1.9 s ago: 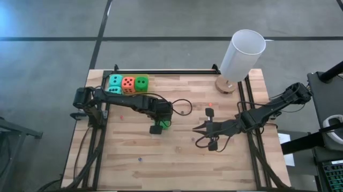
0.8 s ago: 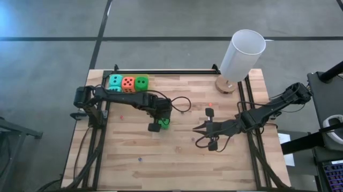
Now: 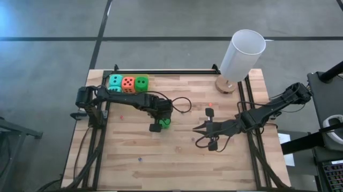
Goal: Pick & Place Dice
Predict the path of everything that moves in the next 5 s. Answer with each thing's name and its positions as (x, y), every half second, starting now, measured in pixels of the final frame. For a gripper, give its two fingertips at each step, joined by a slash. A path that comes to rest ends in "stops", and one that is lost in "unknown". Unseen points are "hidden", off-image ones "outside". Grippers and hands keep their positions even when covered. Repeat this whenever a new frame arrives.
large green die: (163, 122) (163, 122) (163, 120) (158, 115) (146, 106) (133, 98) (126, 93) stops
robot's left gripper: (163, 113)/(161, 126) (162, 114)/(161, 125) (162, 114)/(161, 125) (159, 106)/(160, 118) (144, 97)/(148, 108) (124, 88)/(135, 94) (121, 90)/(132, 93) (120, 89)/(132, 91) (119, 89)/(131, 90) (120, 89)/(132, 91) (122, 91)/(134, 93)

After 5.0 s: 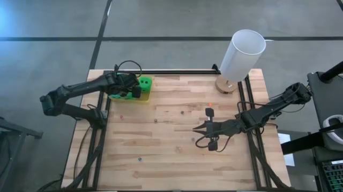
robot's left gripper: (122, 91)/(134, 93) (121, 92)/(133, 94) (120, 94)/(133, 96) (120, 94)/(133, 96) (121, 93)/(134, 95) (120, 92)/(133, 94) (124, 89)/(137, 91) (126, 90)/(139, 93) (126, 92)/(139, 95) (129, 90)/(141, 93) (132, 93)/(144, 98)

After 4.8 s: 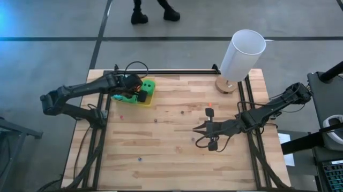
robot's left gripper: (131, 92)/(143, 96) (132, 94)/(144, 98) (134, 95)/(145, 99) (133, 97)/(144, 101) (132, 94)/(144, 98) (131, 96)/(142, 100) (131, 95)/(142, 99) (130, 96)/(140, 103) (128, 111)/(138, 118) (123, 122)/(134, 129) (124, 121)/(133, 128)

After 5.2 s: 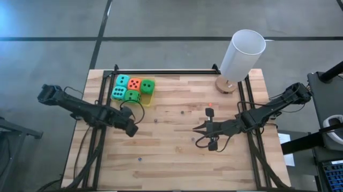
robot's left gripper: (126, 121)/(134, 127) (130, 122)/(134, 127) (128, 121)/(132, 124) (123, 116)/(127, 118) (119, 117)/(123, 118) (119, 115)/(122, 117) (121, 116)/(125, 117) (122, 117)/(124, 118) (122, 117)/(123, 118) (131, 115)/(132, 115) (141, 108)/(143, 109)

